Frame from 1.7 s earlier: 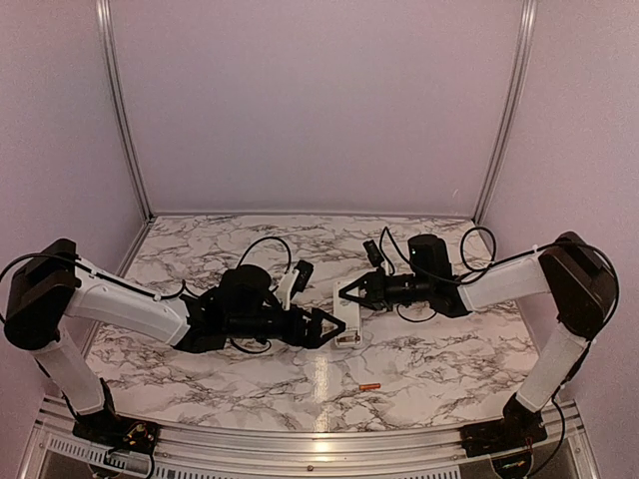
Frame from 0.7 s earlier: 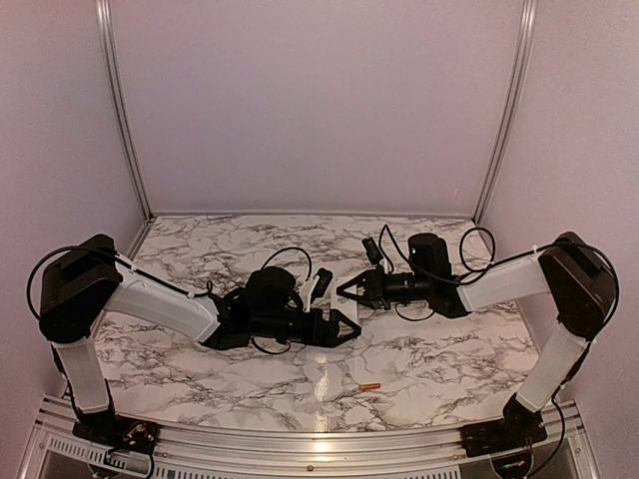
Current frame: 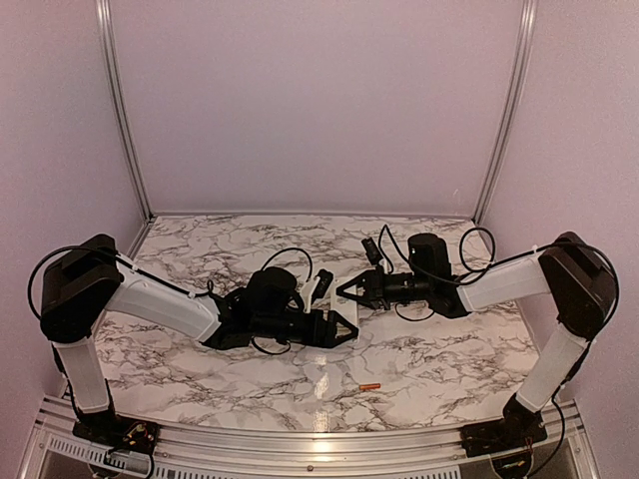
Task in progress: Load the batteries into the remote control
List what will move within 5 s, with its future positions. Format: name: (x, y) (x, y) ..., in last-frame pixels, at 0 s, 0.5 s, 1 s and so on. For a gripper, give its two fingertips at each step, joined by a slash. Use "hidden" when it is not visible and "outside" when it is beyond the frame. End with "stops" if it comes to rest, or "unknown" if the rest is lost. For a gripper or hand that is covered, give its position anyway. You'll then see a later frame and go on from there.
white remote control: (344, 311) (344, 311) (345, 311) (365, 305) (372, 303) (370, 306) (352, 320) (339, 320) stops
orange battery: (342, 336) (337, 344) (308, 384) (288, 393) hidden hidden hidden (344, 345) (346, 341) (340, 343) (339, 344)
robot's left gripper: (338, 332)/(357, 333) (339, 332)/(355, 332) (334, 331)/(355, 332) (288, 326)/(311, 332) (262, 393)/(281, 401) (279, 391)/(281, 391) (310, 356)/(312, 358) (346, 344)/(347, 347) (345, 338)/(347, 341) (341, 341)/(342, 343) (340, 337)/(345, 354)
robot's right gripper: (338, 292)/(339, 294) (337, 292)/(339, 294) (337, 292)/(339, 294) (367, 283)/(369, 285) (368, 286)/(370, 288) (368, 285)/(369, 286) (341, 305)/(342, 306) (329, 301)/(330, 303) stops

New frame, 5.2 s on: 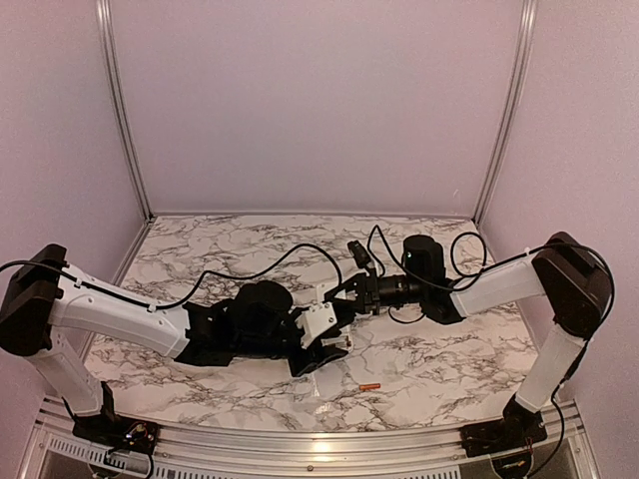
white remote control: (334, 319) (333, 318) (331, 317) (330, 317) (329, 317) (328, 317) (328, 314) (329, 309) stops
orange battery: (338, 344) (334, 344) (331, 343) (329, 342) (327, 342) (327, 342) (326, 339) stops
robot's left gripper: (338, 333)/(345, 352) (300, 294)/(332, 317) (300, 341)/(326, 343) (316, 342)/(337, 341) (323, 341)/(342, 341) (323, 341)/(338, 340) (323, 338)/(336, 337) (333, 343)/(341, 343) (330, 350)/(339, 349) (322, 344)/(336, 345) (326, 339)/(337, 337)

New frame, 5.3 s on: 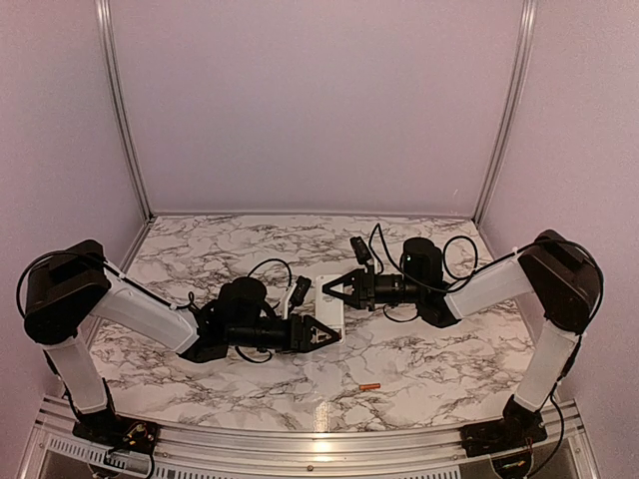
white remote control: (329, 308) (334, 307) (339, 306) (353, 302) (388, 297) (401, 298) (407, 299) stops
orange battery: (329, 336) (333, 335) (337, 334) (349, 330) (383, 325) (395, 325) (400, 327) stops
robot's left gripper: (329, 339)/(337, 336) (329, 338)/(336, 336) (313, 316)/(327, 318) (302, 317)/(317, 337) (345, 363)/(350, 381) (365, 379)/(367, 393) (367, 385)/(367, 387) (314, 342)/(316, 344) (281, 322)/(284, 321) (287, 343)/(289, 341) (298, 346)/(306, 339)
robot's right gripper: (324, 289)/(325, 291) (324, 287)/(325, 289) (333, 284)/(334, 286) (348, 280)/(349, 281) (387, 274)/(388, 276) (405, 278)/(406, 280) stops

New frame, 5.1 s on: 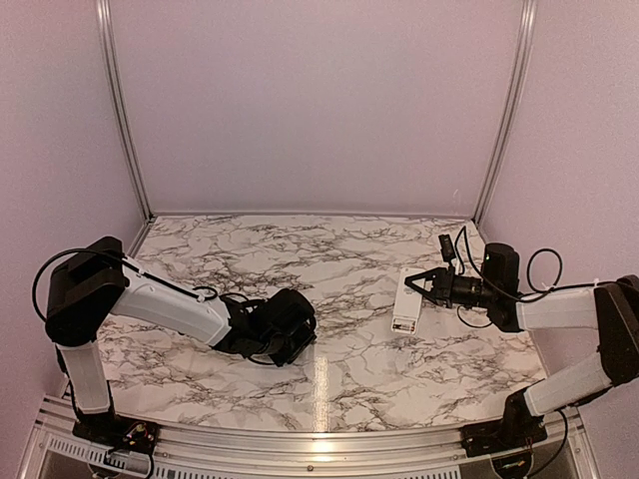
white remote control: (408, 300) (415, 296) (422, 292) (423, 291) (423, 291) (423, 292) (409, 300) (388, 311) (376, 317) (364, 324) (359, 325)
orange battery: (401, 328) (407, 324) (413, 319) (414, 318) (414, 318) (414, 319) (402, 327) (382, 339) (370, 346) (358, 353) (352, 354)
orange battery: hidden hidden (340, 313) (350, 304) (354, 304) (352, 311) (348, 312) (348, 315) (350, 330) (352, 344) (352, 349)
robot's left gripper: (301, 345)/(312, 334) (310, 293)/(338, 300) (336, 279)/(342, 311) (352, 289)/(350, 317) (350, 301)/(349, 321) (351, 305)/(351, 310) (330, 306)/(330, 309) (338, 317)/(338, 320) (340, 344)/(340, 348) (342, 347)/(343, 351) (344, 340)/(346, 359)
robot's right gripper: (407, 280)/(408, 282) (419, 274)/(421, 276) (423, 272)/(425, 274) (423, 272)/(425, 274) (424, 272)/(425, 274) (424, 272)/(425, 274) (412, 275)/(413, 277) (369, 296)/(369, 298) (354, 305)/(354, 307) stops

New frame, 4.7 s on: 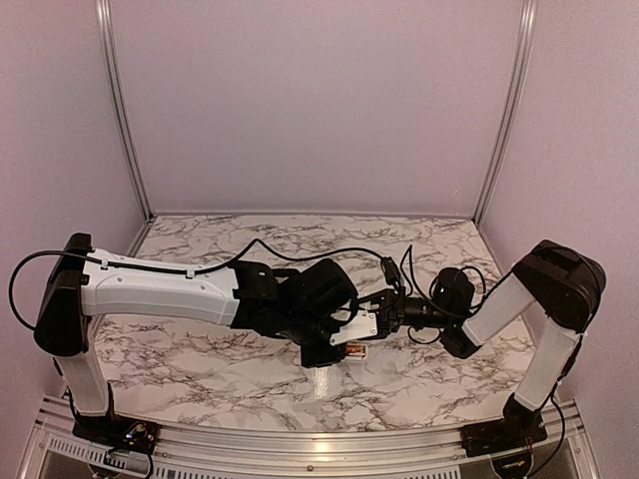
white remote control: (359, 326) (358, 324) (360, 310) (360, 315) (360, 319) stops
orange battery: (353, 355) (351, 353) (354, 340) (354, 343) (352, 346) (350, 346) (350, 346) (351, 346) (352, 348) stops
orange battery: (352, 349) (351, 348) (355, 335) (355, 338) (354, 341) stops
robot's left gripper: (344, 348)/(344, 351) (343, 339)/(345, 360) (301, 268)/(327, 309) (304, 289)/(318, 299) (321, 327)/(331, 333) (329, 332)/(337, 337) (342, 332)/(346, 334) (340, 334)/(344, 336) (342, 337)/(344, 338) (346, 341)/(346, 341) (354, 342)/(356, 343)
robot's right gripper: (351, 305)/(351, 307) (351, 303)/(351, 305) (358, 289)/(358, 291) (363, 273)/(364, 275) (359, 298)/(360, 300) stops

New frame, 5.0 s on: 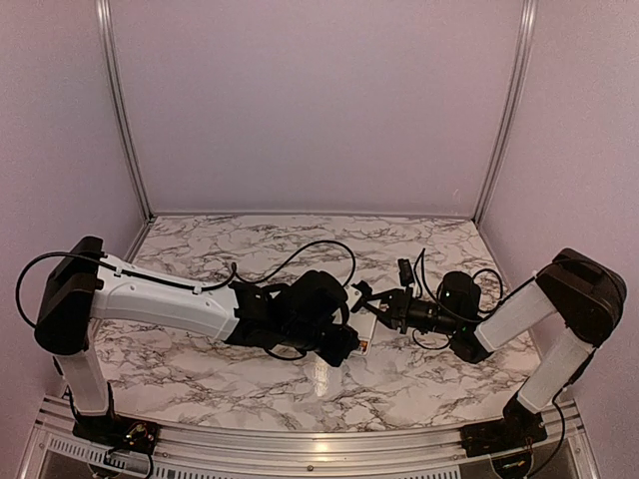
white remote control: (361, 323) (361, 314) (354, 305) (353, 305) (352, 305) (352, 305) (358, 303) (361, 302) (359, 301) (346, 307) (345, 312)
orange battery: (354, 350) (353, 343) (348, 336) (347, 337) (345, 336) (347, 336) (350, 332) hidden hidden hidden hidden
orange battery: (356, 344) (356, 338) (350, 330) (349, 331) (347, 330) (349, 330) hidden hidden hidden hidden hidden
robot's left gripper: (353, 342)/(356, 343) (305, 298)/(336, 317) (326, 329)/(345, 341) (339, 328)/(350, 334) (336, 321)/(356, 332) (329, 315)/(356, 328) (342, 285)/(380, 299) (339, 298)/(375, 312) (345, 302)/(368, 314) (328, 306)/(344, 328) (330, 311)/(342, 336)
robot's right gripper: (361, 301)/(362, 303) (360, 293)/(361, 296) (352, 283)/(352, 284) (350, 284)/(351, 285) (349, 282)/(349, 284) (349, 283)/(350, 285) (358, 282)/(360, 284) (361, 280)/(363, 282) (359, 279)/(364, 283) (355, 288)/(359, 293) (351, 299)/(355, 303)

